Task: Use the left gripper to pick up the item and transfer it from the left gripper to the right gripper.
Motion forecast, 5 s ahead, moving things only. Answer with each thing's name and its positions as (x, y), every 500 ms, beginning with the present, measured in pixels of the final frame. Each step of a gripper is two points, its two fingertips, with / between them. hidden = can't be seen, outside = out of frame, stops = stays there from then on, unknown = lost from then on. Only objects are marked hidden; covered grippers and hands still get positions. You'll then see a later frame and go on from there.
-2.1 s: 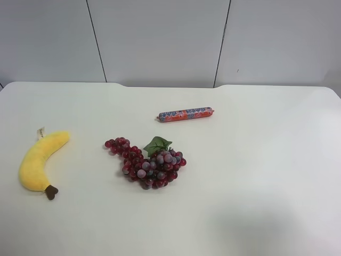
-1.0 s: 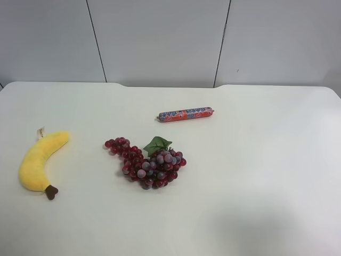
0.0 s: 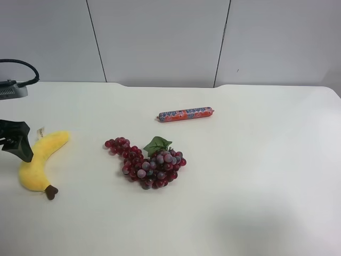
yellow plush banana: (39, 161) (39, 161) (40, 161) (44, 161) (35, 136) (46, 124) (88, 139) (119, 138) (125, 127) (130, 136) (131, 134)
left gripper: (29, 163)/(0, 167) (43, 175)/(0, 181) (53, 185)/(13, 193) (40, 188)/(24, 188) (31, 165)/(13, 164) (35, 159)/(16, 153) (66, 176)/(48, 165) (88, 176)/(70, 166) (92, 157)/(75, 151) (96, 163)/(76, 169) (99, 163)/(78, 167)
right gripper: outside outside outside outside outside outside outside outside (249, 134)/(278, 89) (167, 154)/(195, 104) (150, 154)/(176, 115)

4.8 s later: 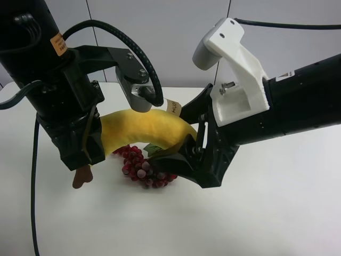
yellow plush banana: (130, 136) (133, 130) (133, 130) (132, 131) (132, 131) (132, 131) (132, 130) (148, 132) (169, 135) (221, 123) (244, 119)
left gripper: (96, 163)/(76, 169) (103, 163)/(81, 164) (112, 168)/(69, 156) (90, 131)/(41, 119) (21, 143)/(8, 137) outside outside outside outside outside outside
right gripper: (149, 161)/(178, 113) (152, 143)/(172, 118) (153, 135)/(169, 120) (153, 135)/(169, 120) (153, 135)/(169, 120) (153, 136)/(169, 120) (154, 135)/(170, 119) (167, 136)/(180, 122) (184, 139)/(194, 126) (233, 129)/(234, 116) (255, 124)/(249, 112)

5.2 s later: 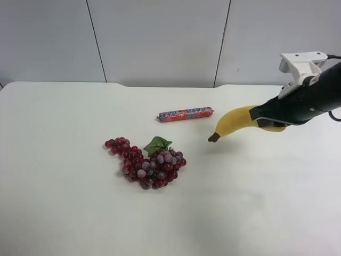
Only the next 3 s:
yellow plush banana: (247, 119) (239, 138) (242, 149) (241, 152) stops
right gripper: (257, 124)/(250, 112) (248, 143)/(242, 131) (242, 144)/(265, 130) (253, 125)/(294, 118) (323, 134)/(340, 128) outside outside

